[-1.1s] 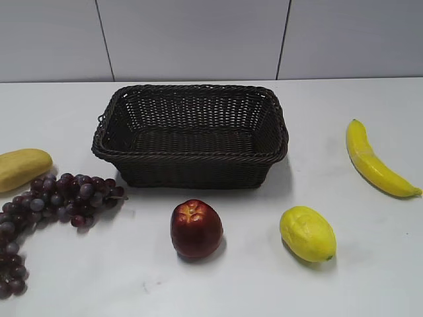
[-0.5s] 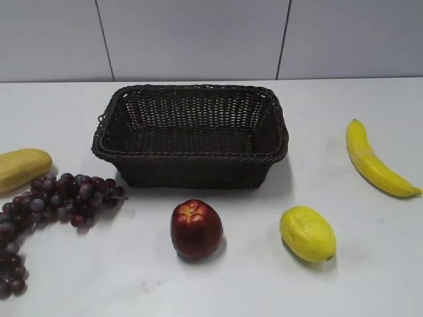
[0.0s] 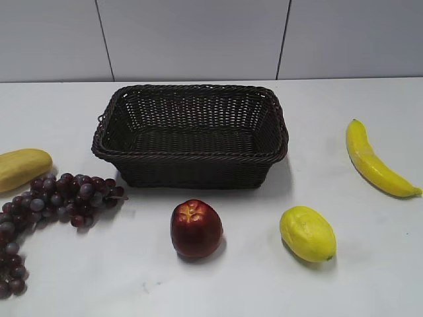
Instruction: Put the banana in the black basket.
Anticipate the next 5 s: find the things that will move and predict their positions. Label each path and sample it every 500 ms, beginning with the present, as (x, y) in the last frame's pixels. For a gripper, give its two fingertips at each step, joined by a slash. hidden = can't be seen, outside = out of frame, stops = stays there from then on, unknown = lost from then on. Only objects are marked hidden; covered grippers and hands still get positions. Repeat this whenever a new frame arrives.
yellow banana: (376, 165) (376, 165) (376, 165) (365, 139) (346, 95) (323, 52) (224, 38) (206, 106) (195, 138) stops
robot's right gripper: outside (409, 130)/outside (371, 129)/(404, 124) (354, 157)/(382, 153) (361, 162)/(376, 160) (302, 55)/(316, 48) (222, 61)/(228, 46) (207, 114)/(212, 100) (211, 90)/(227, 68) (326, 54)/(357, 51) (396, 104)/outside

